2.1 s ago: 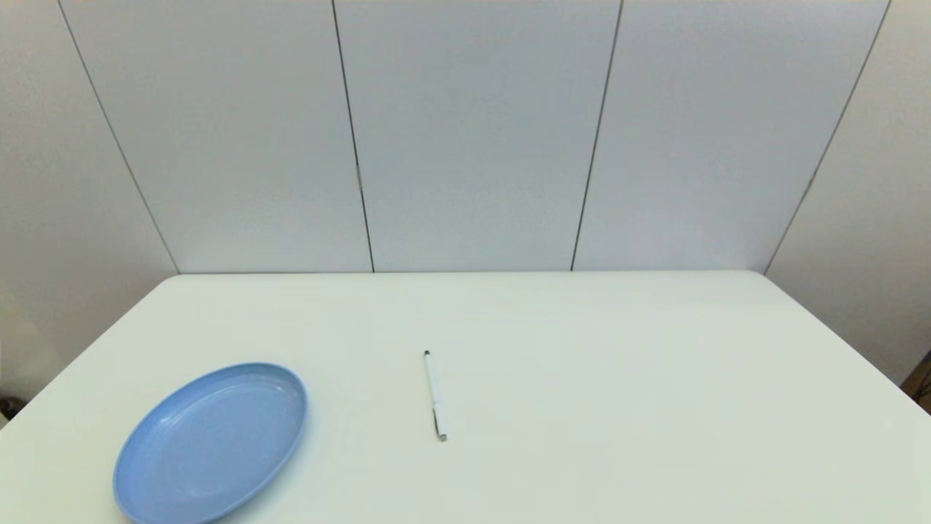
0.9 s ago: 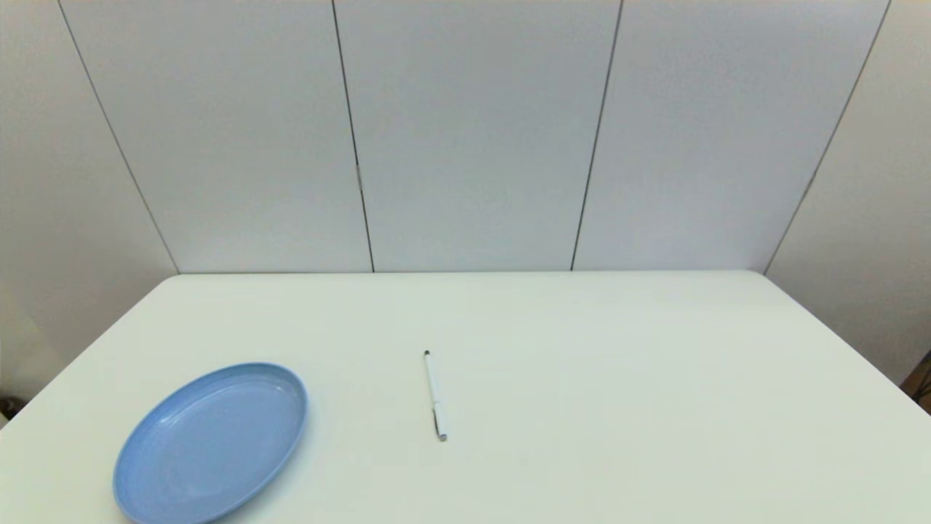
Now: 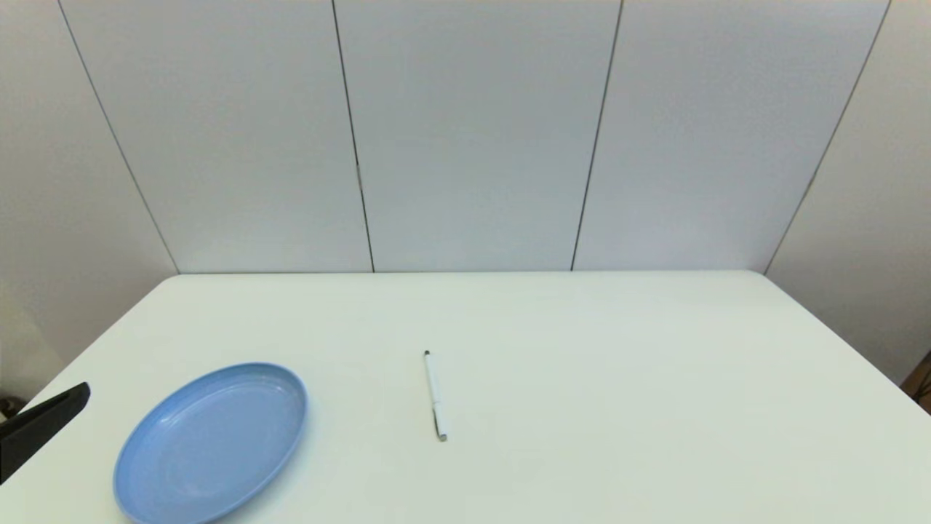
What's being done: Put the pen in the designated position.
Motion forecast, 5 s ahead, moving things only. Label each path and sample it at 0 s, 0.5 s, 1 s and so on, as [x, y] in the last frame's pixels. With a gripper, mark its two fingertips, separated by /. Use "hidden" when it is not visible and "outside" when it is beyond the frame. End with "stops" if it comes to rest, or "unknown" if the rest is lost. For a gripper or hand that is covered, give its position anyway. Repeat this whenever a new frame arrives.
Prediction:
robot's left gripper: outside/[92, 393] [197, 314]/[232, 441] [405, 328]/[455, 478] [479, 287]/[573, 358] [421, 300]/[519, 309] [391, 375]/[484, 371] [400, 397]/[487, 387] [406, 406]/[488, 391] [392, 399]/[469, 384] [400, 399]/[474, 384] [409, 404]/[482, 388]

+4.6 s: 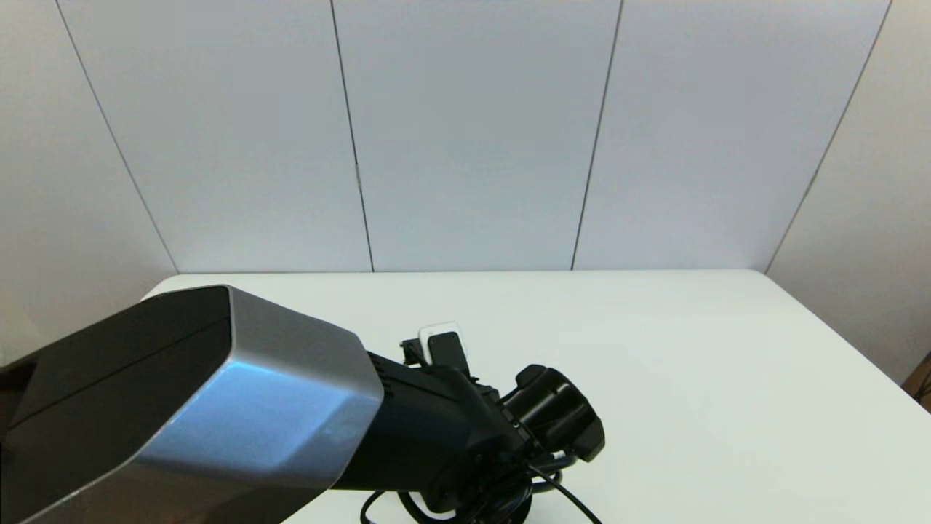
white pen: hidden hidden hidden hidden hidden hidden hidden hidden [220, 213] [243, 247] [267, 281]
robot's left gripper: [401, 400]/[475, 386] [408, 404]/[481, 389] [402, 403]/[473, 387] [424, 403]/[458, 395] [439, 400]/[442, 400] [432, 368]/[435, 368] [351, 279]/[355, 278] [219, 215]/[223, 214] [222, 215]/[226, 215] [256, 261]/[259, 262] [271, 286]/[273, 286]

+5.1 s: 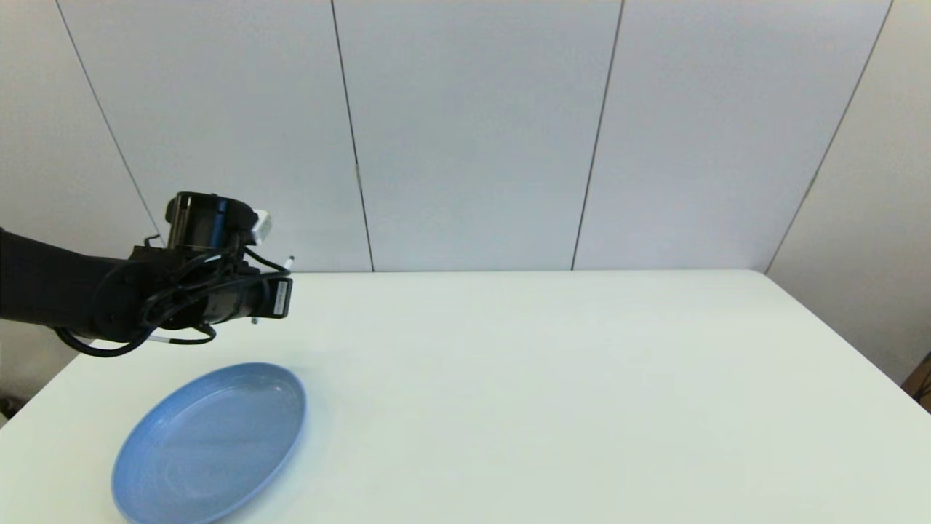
white pen: [274, 290] [282, 309] [287, 322] [289, 329] stops
robot's left gripper: [275, 291]/[278, 291] [284, 311]/[287, 311] [289, 322]/[291, 323] [291, 329]/[294, 330] [293, 331]/[295, 331] [293, 330]/[295, 331] [280, 325]/[307, 332] [267, 301]/[314, 312] [241, 256]/[301, 268] [142, 217]/[225, 225] outside/[110, 184]

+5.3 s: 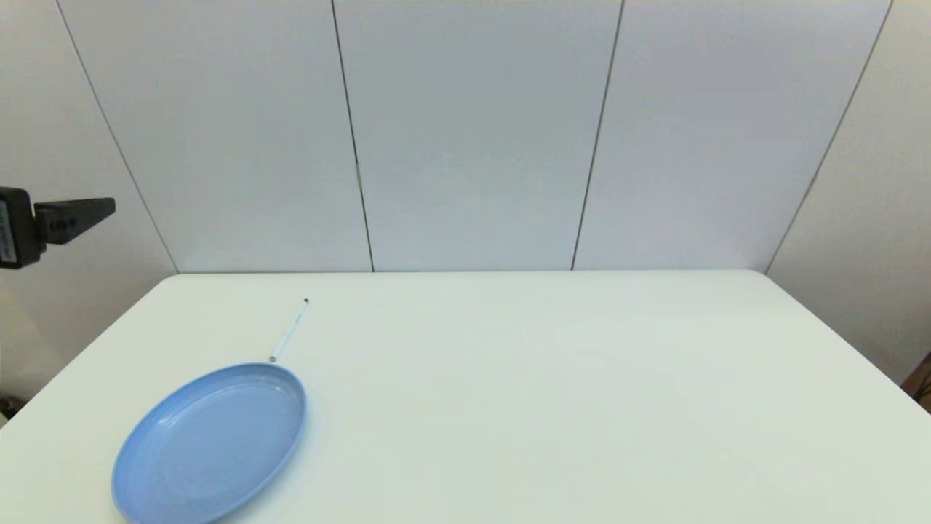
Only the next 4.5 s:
robot's left gripper: [0, 190]/[115, 205] outside/[96, 319] outside/[83, 468] outside outside outside outside stops

